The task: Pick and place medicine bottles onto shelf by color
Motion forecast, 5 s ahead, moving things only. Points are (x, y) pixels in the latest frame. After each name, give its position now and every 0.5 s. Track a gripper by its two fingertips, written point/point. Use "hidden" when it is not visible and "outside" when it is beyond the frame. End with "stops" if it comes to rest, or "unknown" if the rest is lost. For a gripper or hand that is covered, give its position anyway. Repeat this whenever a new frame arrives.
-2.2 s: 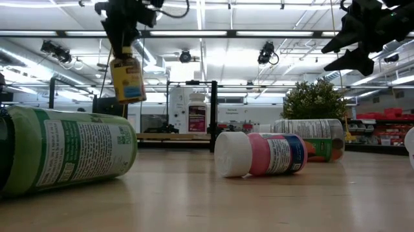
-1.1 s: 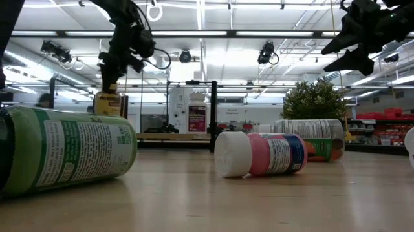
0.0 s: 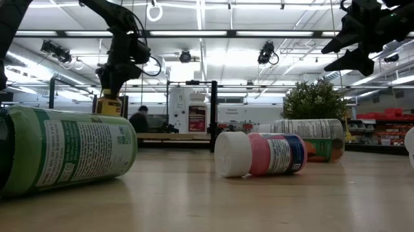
robot's left gripper: (106, 96)/(113, 96) (100, 95)/(111, 96) (105, 85)/(115, 87) (130, 68)/(139, 66) (144, 47)/(154, 37) (109, 18)/(130, 3) outside outside outside outside outside
robot's right gripper: (321, 54)/(324, 71) (322, 53)/(324, 70) (322, 53)/(324, 70) (323, 52)/(325, 71) (324, 54)/(325, 71) (324, 56)/(325, 71) (324, 56)/(325, 71) (324, 56)/(325, 71) (321, 52)/(323, 68) (317, 44)/(318, 62) (317, 42)/(318, 61)

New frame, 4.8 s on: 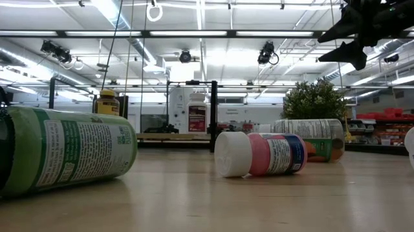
robot's right gripper: (317, 43)/(318, 61) (317, 43)/(318, 61) (320, 48)/(321, 65) (320, 49)/(321, 66) (320, 50)/(321, 66) (320, 50)/(321, 66) (320, 50)/(320, 66) (321, 51)/(322, 67) (322, 52)/(322, 68) (324, 54)/(324, 70) (325, 54)/(324, 70)

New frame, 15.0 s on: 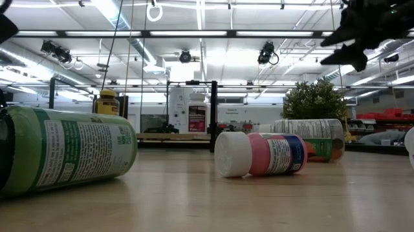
orange prescription pill bottle: hidden (16, 130) (102, 137) (115, 138) (115, 138) (121, 138) (125, 138) (130, 137) (135, 137) stops
robot's left gripper: outside (11, 118)/(12, 118) (92, 122)/(92, 122) (104, 122)/(104, 122) (104, 121)/(104, 121) (113, 120)/(114, 120) (114, 120)/(115, 120) (116, 120)/(117, 119) (127, 117)/(128, 117) (128, 117)/(129, 117) (128, 123)/(128, 123)
robot's right gripper: (319, 46)/(319, 63) (300, 25)/(293, 45) (261, 17)/(255, 39) (232, 36)/(232, 38) (190, 34)/(190, 35) (157, 67)/(157, 67) (135, 86)/(135, 86) (139, 97)/(139, 97) (141, 105)/(141, 105) (143, 117)/(143, 117) (144, 122)/(144, 122)

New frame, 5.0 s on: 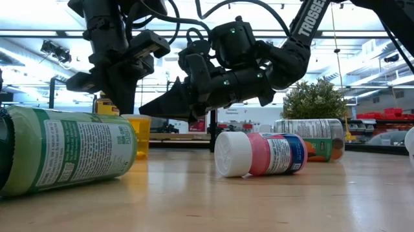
robot's left gripper: (128, 123)/(128, 123) (133, 120)/(135, 119) (134, 117)/(138, 115) (131, 108)/(141, 102) (134, 102)/(155, 86) (130, 119)/(158, 104) (130, 126)/(153, 118) (130, 134)/(150, 127) (134, 107)/(147, 102) (130, 113)/(146, 107) (122, 125)/(141, 120)
robot's right gripper: (144, 122)/(144, 122) (147, 119)/(147, 120) (145, 106)/(146, 109) (165, 75)/(165, 84) (206, 66)/(204, 75) (225, 87)/(223, 95) (226, 91)/(224, 98) (226, 93)/(224, 100) (225, 94)/(224, 101) (225, 95)/(224, 102) (228, 100)/(226, 107)

